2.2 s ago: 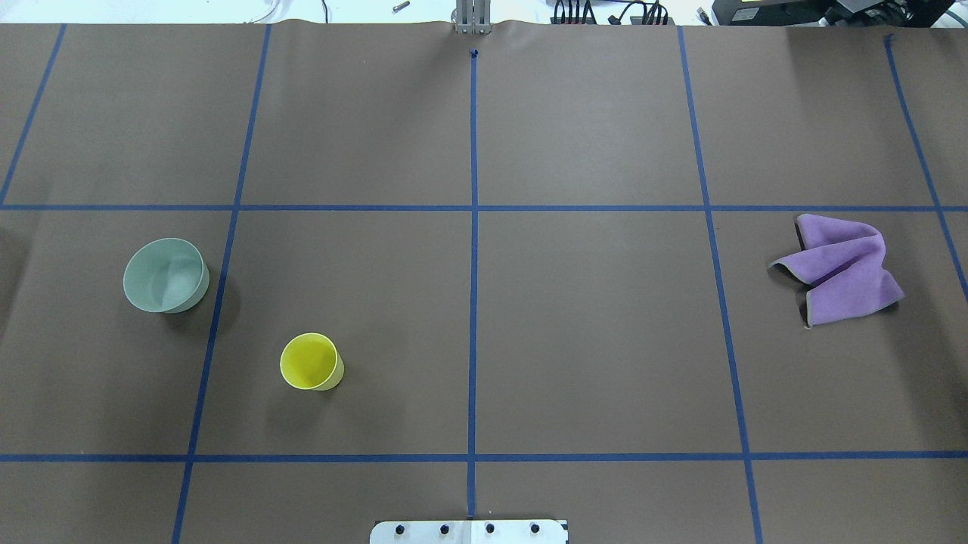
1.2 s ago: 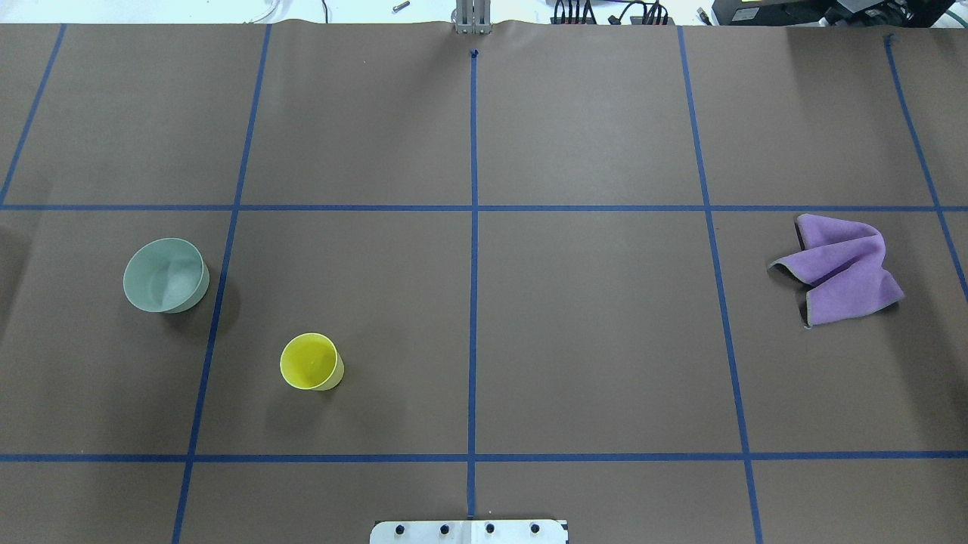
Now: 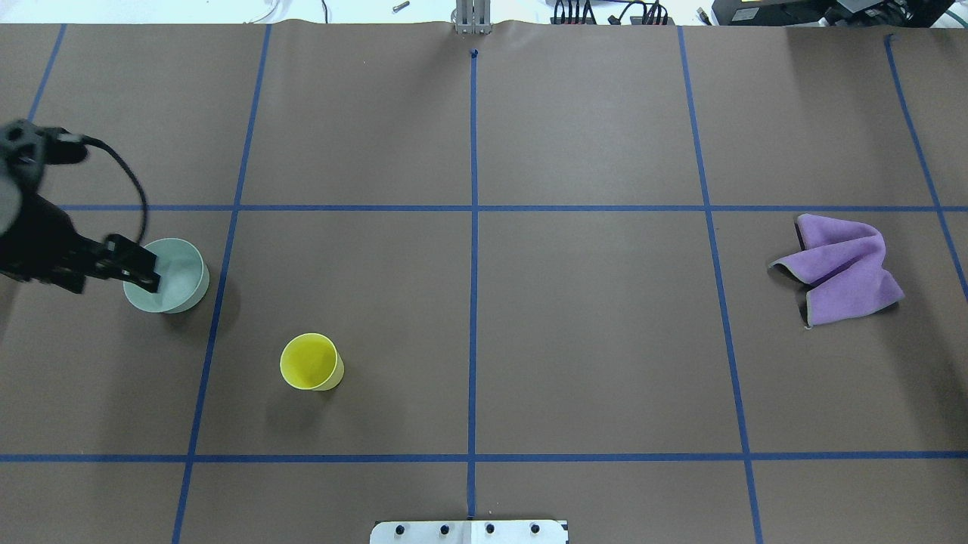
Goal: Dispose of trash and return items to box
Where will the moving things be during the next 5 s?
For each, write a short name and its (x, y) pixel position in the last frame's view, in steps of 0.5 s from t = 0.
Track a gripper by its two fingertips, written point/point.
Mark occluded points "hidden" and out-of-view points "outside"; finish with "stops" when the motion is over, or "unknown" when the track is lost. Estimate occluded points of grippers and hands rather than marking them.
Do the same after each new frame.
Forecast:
yellow cup: (312, 363) (312, 363) (312, 363) (312, 363) (298, 332) (284, 301) (145, 248) hidden hidden hidden hidden
robot's left gripper: (81, 284)/(151, 284) (207, 360)/(275, 361) (245, 362)/(310, 362) (259, 358)/(318, 358) (275, 359)/(315, 358) (291, 333)/(293, 333) (135, 249)/(137, 249) outside outside outside outside

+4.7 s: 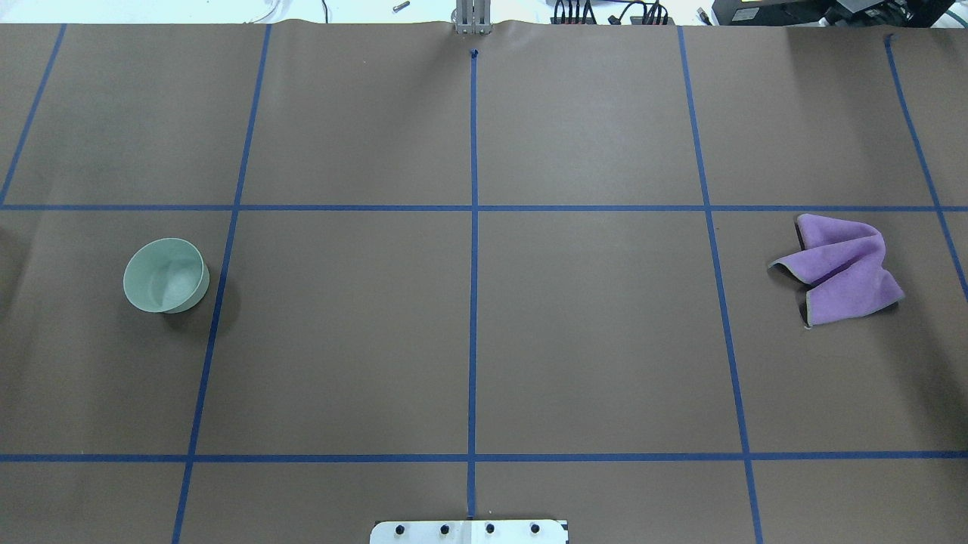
robot's left gripper: outside outside outside outside (13, 222)/(57, 217) (111, 271)/(151, 267) (127, 285)/(161, 282) (145, 285)/(147, 285) (20, 244)/(21, 244) outside outside
robot's right gripper: outside outside outside outside outside (966, 239)/outside stops

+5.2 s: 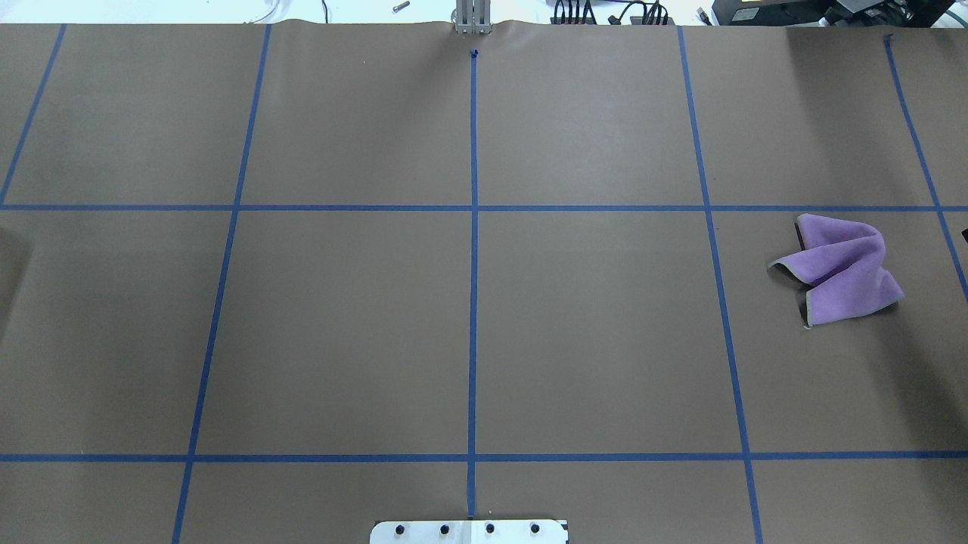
purple cloth: (841, 269) (841, 269) (841, 269) (841, 269) (841, 269) (841, 269) (841, 269) (845, 265) (854, 255) (864, 245) (910, 236)
robot's right gripper: (964, 240)/outside (964, 241)/outside (964, 241)/outside (964, 242)/outside (962, 243)/outside (953, 248)/outside (909, 253)/(963, 250) (854, 237)/(906, 241) (847, 242)/(890, 246) (861, 238)/(864, 238) (952, 212)/(954, 212)

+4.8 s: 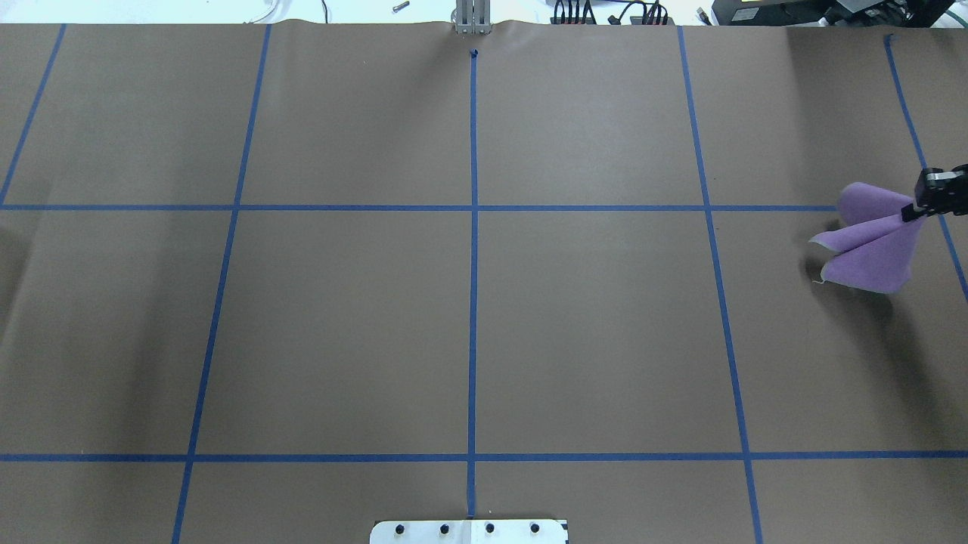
purple cloth: (870, 239) (959, 233) hidden hidden hidden hidden hidden hidden hidden hidden hidden
robot's right gripper: (904, 217)/(906, 217) outside outside outside outside outside outside outside outside outside outside

